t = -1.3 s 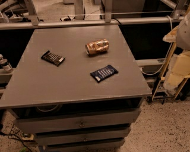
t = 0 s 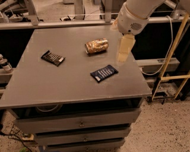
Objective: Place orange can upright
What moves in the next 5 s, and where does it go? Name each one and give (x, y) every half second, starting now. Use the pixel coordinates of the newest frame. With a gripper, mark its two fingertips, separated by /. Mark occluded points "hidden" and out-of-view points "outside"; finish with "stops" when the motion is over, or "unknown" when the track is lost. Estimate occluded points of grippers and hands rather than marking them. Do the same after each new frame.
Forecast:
orange can: (97, 46) (97, 47) (97, 46) (97, 46) (97, 47) (97, 46) (97, 46) (98, 47) (99, 47) (100, 40) (100, 34)
robot gripper: (120, 64)/(112, 28) (103, 60)/(95, 27) (92, 60)/(88, 30) (92, 61)/(89, 33) (95, 61)/(92, 36) (96, 60)/(93, 37) (96, 60)/(94, 39) (96, 58)/(94, 41) (95, 56)/(95, 44) (95, 48)/(94, 36) (94, 41)/(93, 28)

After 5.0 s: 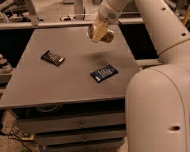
orange can: (100, 34) (103, 34) (106, 34) (107, 35) (108, 36) (110, 36) (110, 38) (109, 42) (108, 44) stops
robot gripper: (94, 41)/(93, 28) (96, 39)/(94, 28) (99, 36)/(98, 26) (100, 36)/(99, 26) (101, 35)/(101, 26) (103, 35)/(103, 26) (104, 36)/(104, 28) (103, 40)/(104, 32) (103, 41)/(104, 34) (103, 41)/(104, 34) (103, 45)/(104, 33)

